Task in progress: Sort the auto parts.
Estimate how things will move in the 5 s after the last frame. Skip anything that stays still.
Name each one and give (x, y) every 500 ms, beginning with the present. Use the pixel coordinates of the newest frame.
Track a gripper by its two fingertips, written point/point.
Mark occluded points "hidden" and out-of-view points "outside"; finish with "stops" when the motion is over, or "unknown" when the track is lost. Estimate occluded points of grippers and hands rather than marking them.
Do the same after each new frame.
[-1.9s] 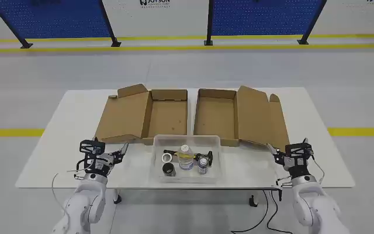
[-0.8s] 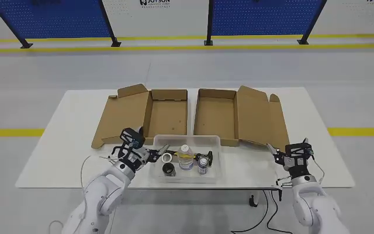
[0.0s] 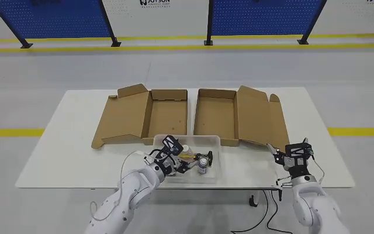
clear water bottle: (186, 158) (186, 158) (186, 154) (188, 152) (184, 142) (170, 119) (164, 117) (160, 118) (157, 120) stops
robot's left gripper: (176, 139)/(199, 164) (176, 140)/(199, 162) (181, 143)/(195, 157) (183, 141)/(197, 155) (180, 131)/(195, 145) (164, 105)/(182, 116) (158, 104)/(175, 112) (154, 108)/(170, 115) (146, 108)/(172, 120) (143, 105)/(171, 117) (142, 107)/(172, 124)

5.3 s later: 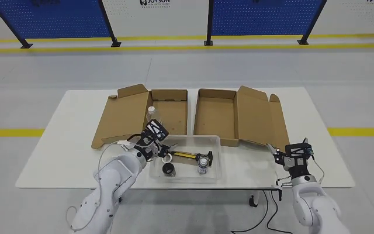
black cylindrical part: (169, 170) (169, 170) (169, 170) (169, 170) (169, 170) (169, 170) (168, 170) (167, 170) (167, 170) (170, 169) (176, 162)
robot's left gripper: (153, 121)/(178, 147) (164, 139)/(182, 170) (164, 139)/(182, 169) (165, 143)/(177, 170) (170, 154)/(175, 165) (164, 154)/(170, 168) (162, 156)/(167, 169) (163, 158)/(167, 170) (164, 161)/(167, 170) (169, 166)/(169, 167) (173, 159)/(174, 160)

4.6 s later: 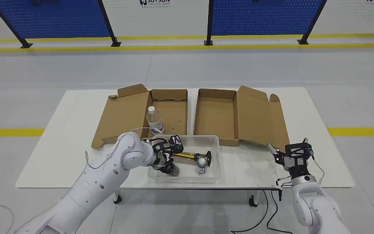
black cylindrical part: (171, 169) (177, 160) (182, 155) (181, 139) (178, 126) (176, 124) (175, 126) stops
robot's left gripper: (170, 165)/(170, 166) (175, 157)/(175, 157) (180, 154)/(180, 155) (177, 134)/(178, 134) (176, 120)/(177, 121) (174, 120)/(175, 121) (173, 123)/(173, 124) (173, 124)/(173, 125) (172, 123)/(174, 126) (179, 111)/(183, 117) (187, 124)/(193, 135)

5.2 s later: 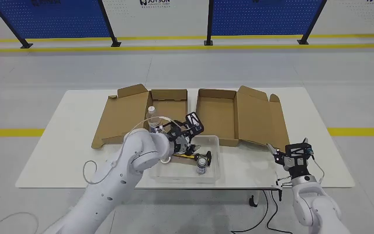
small spray can: (201, 166) (201, 166) (201, 166) (202, 166) (202, 165) (202, 165) (202, 165) (202, 160) (201, 157) (199, 159) (194, 148)
robot's left gripper: (192, 135)/(200, 148) (199, 148)/(206, 164) (194, 147)/(204, 169) (195, 149)/(206, 171) (198, 152)/(207, 171) (201, 156)/(207, 170) (202, 157)/(207, 169) (200, 152)/(206, 164) (200, 149)/(205, 163) (199, 150)/(204, 165) (195, 142)/(200, 156)

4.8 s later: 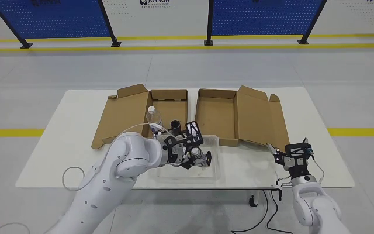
small spray can: (199, 156) (186, 136) (173, 122) (170, 123) (167, 124) (167, 125) (168, 125) (167, 126) stops
robot's left gripper: (198, 147)/(203, 161) (185, 128)/(192, 140) (170, 114)/(179, 124) (168, 116)/(176, 125) (166, 118)/(174, 127) (165, 120)/(173, 129) (165, 119)/(173, 128) (163, 122)/(171, 130) (164, 122)/(172, 130) (166, 122)/(174, 130) (165, 120)/(177, 131)

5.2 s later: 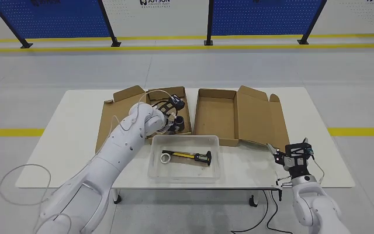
robot's left gripper: (166, 117)/(179, 131) (164, 105)/(186, 126) (148, 105)/(178, 127) (106, 122)/(145, 132) (100, 128)/(140, 137) stops
robot's right gripper: (271, 143)/(310, 140) (271, 143)/(310, 140) (271, 143)/(310, 140) (271, 143)/(310, 140) (271, 143)/(310, 140) (256, 138)/(293, 130) (216, 146)/(243, 121) (198, 139)/(225, 119) (183, 144)/(211, 130) (176, 149)/(205, 140) (175, 150)/(203, 143)

